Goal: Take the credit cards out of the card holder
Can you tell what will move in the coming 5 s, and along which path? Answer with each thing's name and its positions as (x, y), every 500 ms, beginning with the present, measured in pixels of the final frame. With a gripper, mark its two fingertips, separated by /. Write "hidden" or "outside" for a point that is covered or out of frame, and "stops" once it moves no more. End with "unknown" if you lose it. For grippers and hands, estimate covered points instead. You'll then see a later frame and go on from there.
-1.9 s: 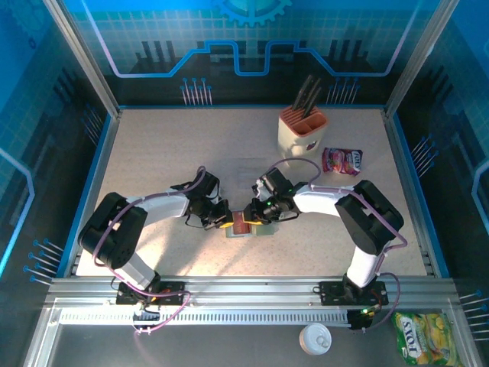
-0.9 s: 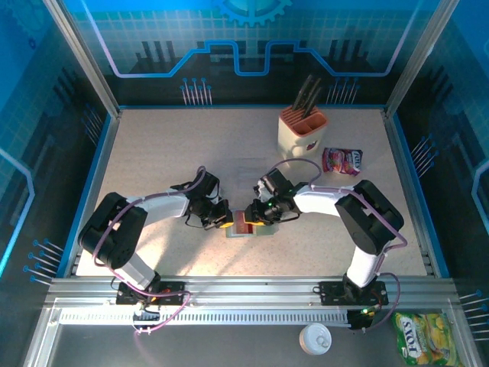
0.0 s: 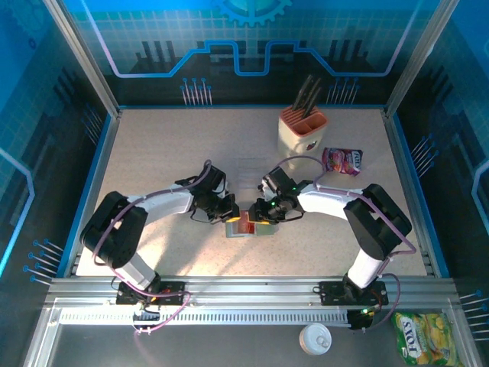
red credit card: (245, 222) (245, 222) (246, 222) (248, 221) (252, 217) (256, 209) (259, 184) (254, 167) (254, 173) (256, 180) (256, 185)
robot's left gripper: (239, 218)/(239, 218) (238, 221)/(238, 221) (238, 222)/(238, 222) (238, 222)/(238, 222) (237, 222)/(238, 222) (238, 206)/(238, 206) (229, 198)/(230, 197) (226, 198)/(227, 197) (223, 196)/(223, 196) stops
robot's right gripper: (251, 220)/(258, 221) (249, 220)/(256, 222) (249, 218)/(253, 220) (252, 218)/(253, 219) (259, 216)/(259, 216) (260, 205)/(260, 205) (262, 183)/(262, 182) (256, 164)/(256, 164) (254, 170)/(254, 169) (256, 178)/(256, 178) (254, 184)/(254, 183)

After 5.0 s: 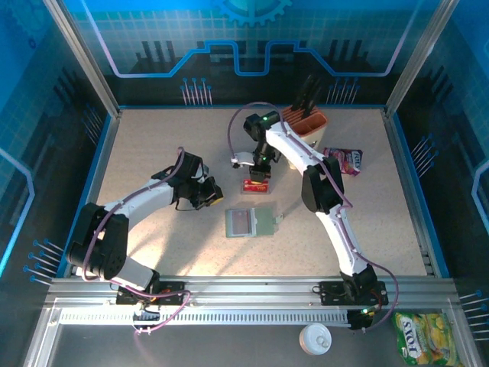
robot's left gripper: (221, 198)/(222, 198) (222, 197)/(222, 196) (223, 197)/(224, 196) (228, 202)/(229, 201) (229, 219)/(230, 218) stops
robot's right gripper: (255, 183)/(254, 183) (253, 186)/(253, 184) (252, 179)/(253, 173) (247, 186)/(251, 180) (244, 199)/(250, 196) (241, 210)/(247, 209) (237, 215)/(248, 216) (237, 217)/(247, 219) (236, 219)/(247, 220) (239, 219)/(249, 221) (243, 220)/(253, 222)

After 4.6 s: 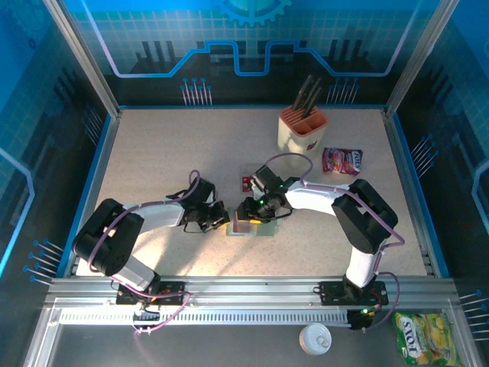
robot's left gripper: (228, 222)/(229, 222) (228, 222)/(229, 222) (232, 218)/(235, 216) (239, 219)/(243, 216) (241, 219)/(244, 217) (248, 215)/(251, 212) (258, 215)/(261, 213) (263, 217)/(267, 215) (265, 214)/(269, 211) (254, 213)/(258, 210) (235, 217)/(239, 213)
robot's right gripper: (240, 219)/(251, 221) (243, 220)/(253, 222) (246, 221)/(256, 223) (248, 221)/(255, 223) (248, 219)/(255, 220) (259, 210)/(266, 213) (267, 209)/(274, 211) (271, 207)/(278, 210) (272, 207)/(278, 210) (265, 209)/(272, 211) (249, 216)/(256, 218)

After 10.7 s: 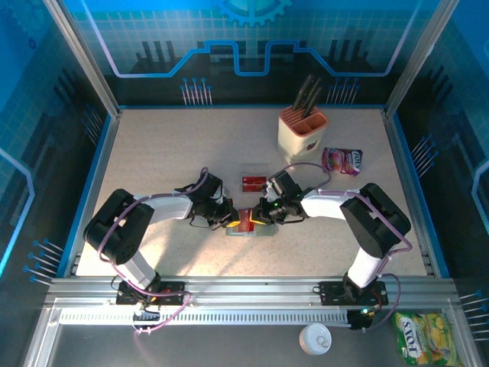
red credit card: (246, 220) (251, 219) (254, 219) (257, 214) (261, 205) (265, 196) (266, 188) (261, 178) (257, 174) (256, 176) (256, 181)
robot's left gripper: (239, 222)/(239, 222) (239, 222)/(239, 222) (239, 222)/(239, 222) (239, 218)/(240, 218) (237, 213)/(237, 213) (232, 214)/(233, 214) (230, 213)/(230, 213) (229, 214)/(229, 214) stops
robot's right gripper: (252, 219)/(253, 220) (257, 218)/(258, 219) (260, 217)/(260, 218) (262, 215)/(263, 215) (265, 203)/(266, 203) (270, 194)/(270, 194) (268, 188)/(268, 187) (264, 177)/(264, 176) (259, 170)/(259, 169) (258, 174)/(258, 173) (258, 178)/(258, 176)

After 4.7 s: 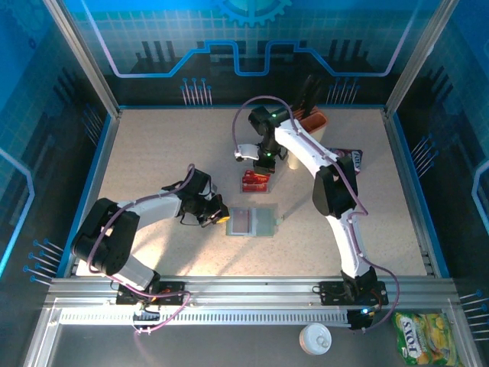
robot's right gripper: (258, 174)/(258, 174) (258, 178)/(259, 176) (258, 175)/(259, 173) (255, 170)/(255, 168) (249, 172)/(251, 171) (249, 186)/(251, 186) (240, 205)/(241, 204) (237, 212)/(240, 213) (237, 218)/(244, 219) (238, 219)/(246, 221) (240, 220)/(248, 221)

